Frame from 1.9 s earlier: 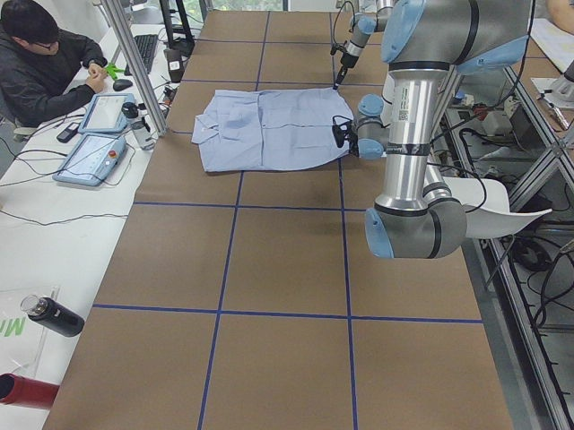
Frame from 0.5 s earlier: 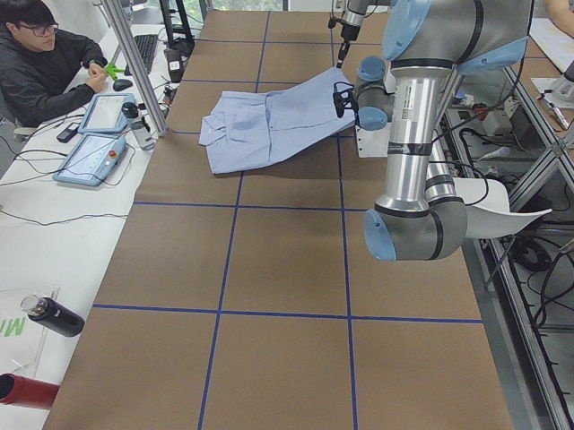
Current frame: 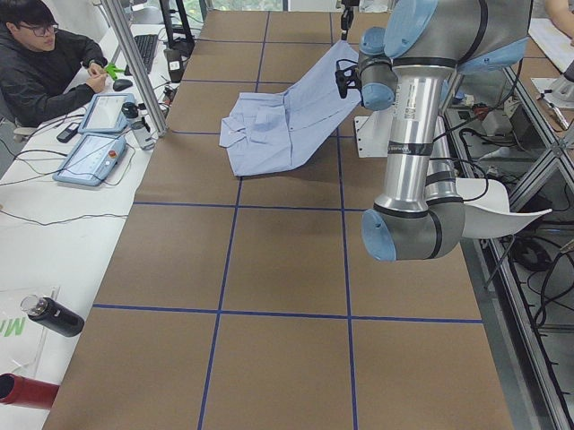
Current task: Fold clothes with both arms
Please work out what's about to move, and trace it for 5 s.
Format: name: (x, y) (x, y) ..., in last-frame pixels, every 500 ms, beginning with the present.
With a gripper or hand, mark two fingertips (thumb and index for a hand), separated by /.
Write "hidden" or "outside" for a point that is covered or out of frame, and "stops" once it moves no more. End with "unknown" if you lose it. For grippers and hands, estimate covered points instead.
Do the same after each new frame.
light blue shirt: (287, 120) (280, 128) (272, 132) (268, 133) (265, 133) stops
robot's left gripper: (363, 105)/(362, 104) (323, 113)/(322, 113) (283, 116)/(282, 115) (260, 121)/(260, 120) (242, 142)/(242, 142) (237, 158)/(238, 158) (237, 160)/(237, 156) (243, 160)/(246, 143) (265, 169)/(268, 150) (287, 175)/(289, 155) (293, 174)/(294, 159)
robot's right gripper: (343, 40)/(343, 40) (314, 54)/(314, 54) (280, 55)/(280, 55) (260, 53)/(260, 53) (250, 70)/(250, 69) (247, 81)/(247, 81) (245, 82)/(247, 80) (245, 82)/(250, 74) (248, 79)/(253, 70) stops

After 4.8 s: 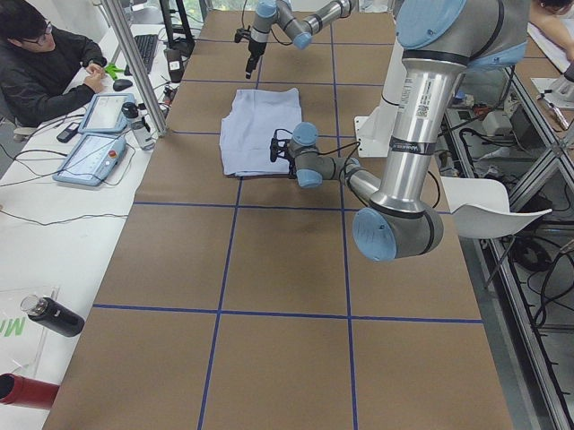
light blue shirt: (262, 133) (262, 133) (262, 134) (264, 134) (259, 139) (253, 144) (247, 148) (240, 152) (237, 153) stops
robot's left gripper: (291, 175)/(292, 157) (296, 172)/(297, 161) (298, 173)/(299, 162) (300, 172)/(300, 172) (289, 183)/(289, 183) (236, 189)/(236, 188) (192, 181)/(192, 181) (193, 175)/(199, 165) (215, 170)/(222, 150) (246, 160)/(249, 139) (250, 159)/(253, 138)
robot's right gripper: (249, 79)/(254, 70) (249, 79)/(254, 71) (249, 79)/(254, 71) (250, 80)/(255, 71) (251, 81)/(256, 72) (251, 81)/(256, 73) (252, 81)/(257, 73) (256, 87)/(261, 79) (265, 100)/(273, 92) (275, 110)/(284, 104) (283, 118)/(292, 113)

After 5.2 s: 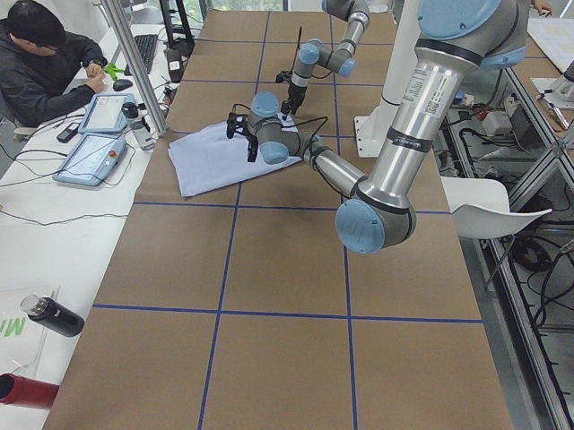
light blue shirt: (235, 154) (235, 154) (235, 154) (235, 154) (243, 151) (251, 148) (257, 146) stops
robot's left gripper: (250, 159)/(253, 138) (250, 159)/(253, 139) (250, 159)/(253, 139) (250, 159)/(253, 139) (250, 159)/(253, 138) (251, 159)/(254, 138) (252, 159)/(255, 138) (262, 152)/(265, 132) (291, 148)/(291, 127) (315, 158)/(309, 139) (323, 164)/(315, 146)
robot's right gripper: (285, 120)/(293, 115) (283, 124)/(289, 120) (282, 124)/(289, 120) (283, 123)/(287, 120) (285, 121)/(285, 121) (290, 114)/(290, 114) (310, 113)/(311, 113) (306, 109)/(310, 105) (293, 97)/(298, 88) stops

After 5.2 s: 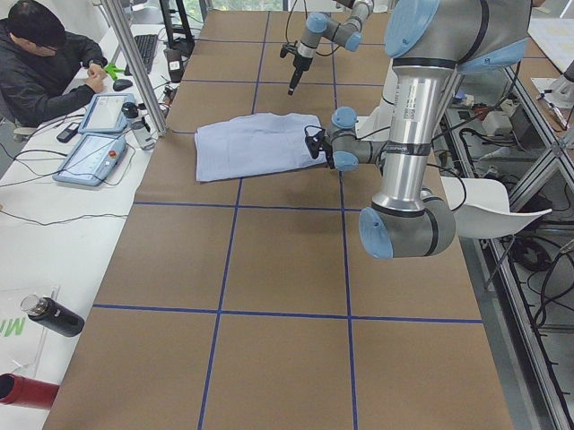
robot's left gripper: (327, 166)/(319, 148) (329, 163)/(323, 150) (329, 161)/(324, 151) (325, 160)/(322, 152) (322, 153)/(321, 152) (321, 146)/(321, 146) stops
robot's right gripper: (290, 95)/(294, 87) (290, 95)/(294, 87) (290, 95)/(294, 87) (290, 95)/(295, 87) (291, 98)/(296, 89) (302, 107)/(310, 100) (304, 116)/(314, 110) (303, 119)/(314, 114) (305, 122)/(315, 117) stops

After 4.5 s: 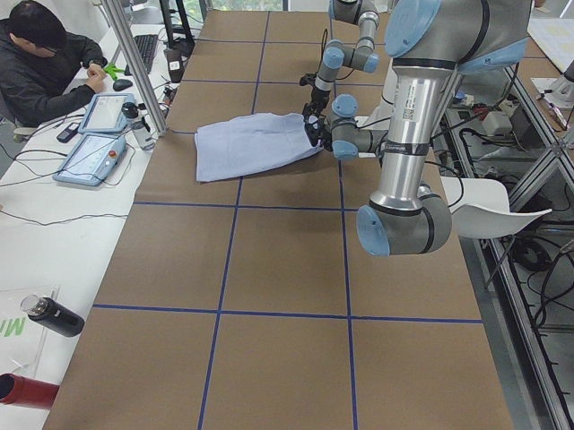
light blue shirt: (256, 145) (256, 145) (256, 145) (256, 145) (256, 145) (265, 141) (271, 140) (274, 141) (277, 143) (273, 145) (270, 145)
robot's left gripper: (322, 145)/(321, 145) (322, 145)/(322, 145) (322, 145)/(322, 145) (321, 145)/(321, 145) (322, 144)/(321, 144) (326, 133)/(326, 132) (337, 108)/(337, 108) (331, 109)/(331, 109) (293, 123)/(293, 122) (267, 138)/(267, 137) (256, 145)/(256, 144)
robot's right gripper: (306, 122)/(317, 117) (307, 123)/(317, 118) (309, 124)/(318, 119) (310, 124)/(316, 121) (312, 123)/(312, 123) (311, 105)/(312, 105) (332, 85)/(332, 85) (327, 84)/(327, 84) (297, 95)/(297, 95) (275, 102)/(275, 102) (261, 113)/(261, 113)

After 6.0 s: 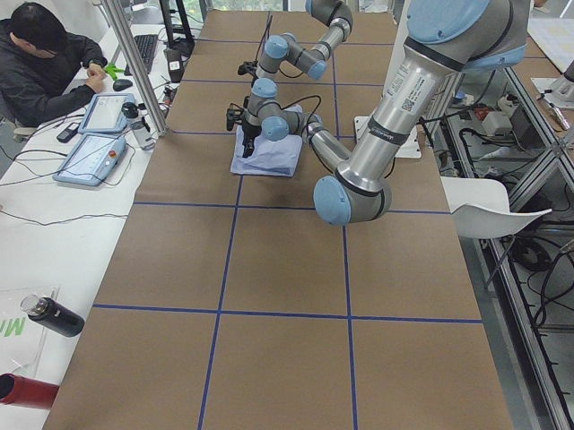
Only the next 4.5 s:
person's left-side hand: (98, 76)/(105, 73) (98, 76)/(105, 73) (98, 76)/(105, 73) (98, 76)/(105, 73) (75, 62)/(83, 59) (45, 43)/(52, 38) (25, 35)/(32, 27) (15, 36)/(20, 23) (8, 38)/(13, 25) (3, 41)/(7, 31)
robot's left gripper: (245, 157)/(245, 146) (245, 157)/(249, 139) (241, 175)/(250, 157) (225, 218)/(242, 199) (234, 264)/(250, 239) (250, 286)/(262, 258) (260, 292)/(270, 262) (265, 295)/(275, 264) (270, 298)/(279, 268) (273, 301)/(281, 270)
robot's right gripper: (247, 115)/(254, 110) (249, 117)/(260, 109) (256, 102)/(263, 91) (261, 57)/(263, 46) (270, 21)/(268, 11) (291, 6)/outside (301, 6)/outside (303, 0)/outside (302, 0)/outside (299, 6)/outside

